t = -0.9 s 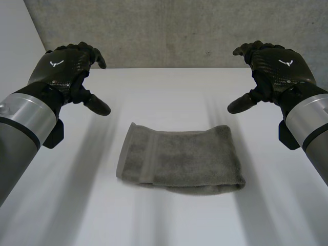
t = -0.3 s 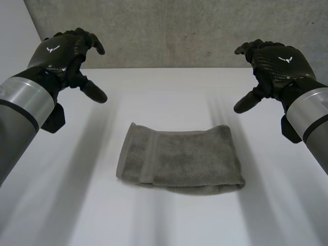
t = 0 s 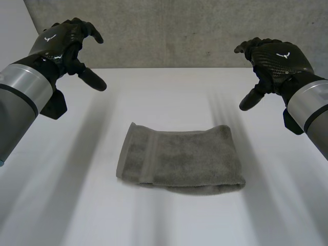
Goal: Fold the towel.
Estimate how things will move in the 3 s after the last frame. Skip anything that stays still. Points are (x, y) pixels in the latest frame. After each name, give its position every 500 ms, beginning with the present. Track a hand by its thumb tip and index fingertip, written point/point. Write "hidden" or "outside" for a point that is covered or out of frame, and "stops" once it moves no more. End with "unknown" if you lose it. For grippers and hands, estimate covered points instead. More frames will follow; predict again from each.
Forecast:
gray towel: (180, 159) (180, 159) (180, 160) (178, 162) (177, 163) (176, 165) (176, 167)
left robot hand: (105, 89)/(101, 43) (113, 108)/(112, 65) (116, 119)/(116, 78) (117, 124)/(117, 83) (118, 129)/(118, 89) (133, 145)/(135, 105) (157, 168)/(163, 128)
right robot hand: (241, 108)/(235, 52) (239, 125)/(230, 71) (221, 140)/(212, 94) (192, 154)/(183, 120) (164, 168)/(155, 146) (170, 174)/(160, 147) (199, 176)/(185, 133)

